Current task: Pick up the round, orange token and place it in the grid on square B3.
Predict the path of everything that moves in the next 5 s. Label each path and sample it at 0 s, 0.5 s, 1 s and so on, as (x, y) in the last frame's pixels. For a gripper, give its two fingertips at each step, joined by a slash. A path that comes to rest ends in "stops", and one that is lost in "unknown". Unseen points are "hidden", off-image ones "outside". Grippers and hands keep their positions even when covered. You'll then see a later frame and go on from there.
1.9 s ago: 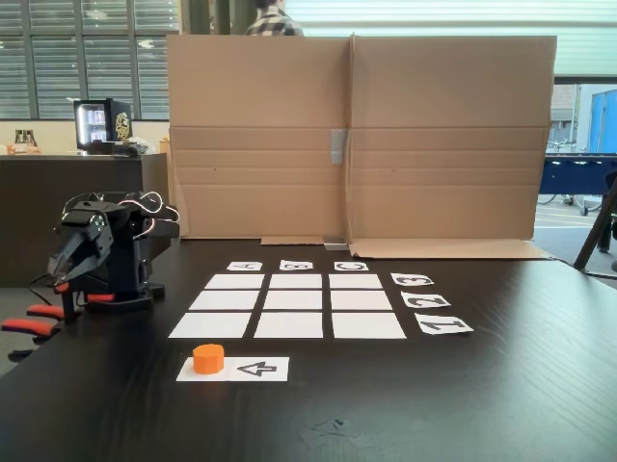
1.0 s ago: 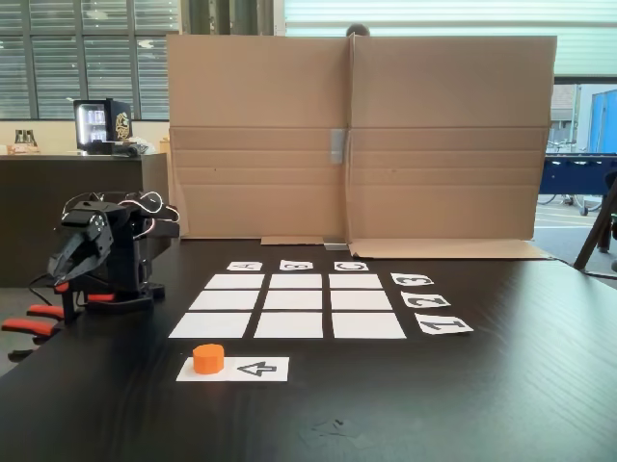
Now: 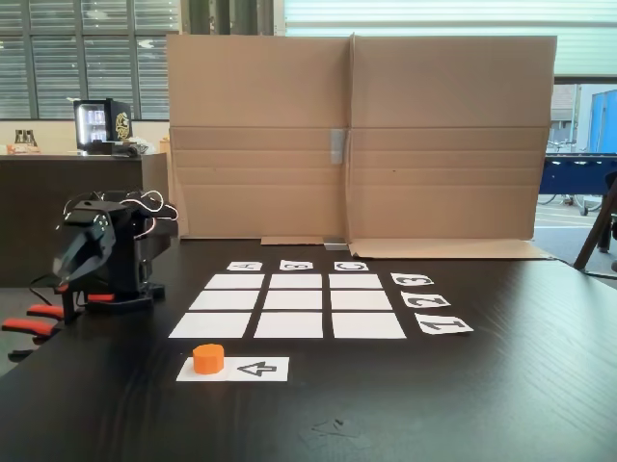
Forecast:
gripper: (54, 286)/(54, 286) (74, 267)/(71, 259) (94, 259)/(83, 241) (115, 253)/(106, 241) (116, 276)/(120, 277) (128, 308)/(168, 317) (162, 319)/(228, 327) (180, 333)/(252, 344) (193, 342)/(267, 354) (198, 349)/(273, 361) (201, 363)/(216, 365)

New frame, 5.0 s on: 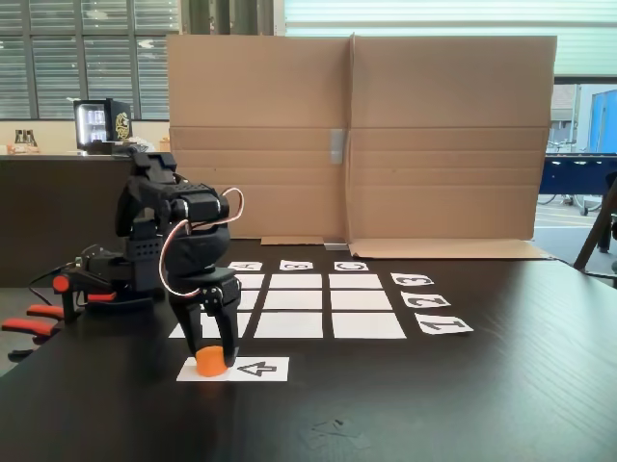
round orange token: (211, 361) (234, 290) (295, 192) (294, 199) (290, 246) (289, 261) (289, 271) stops
gripper: (201, 363)/(216, 365) (226, 303)/(242, 299) (295, 196)/(306, 188) (287, 204)/(297, 198) (283, 254)/(294, 250) (280, 275)/(290, 272) (279, 277)/(292, 273) (279, 261)/(326, 244) (269, 219)/(318, 161) (201, 217)/(213, 141) (62, 280)/(62, 279)

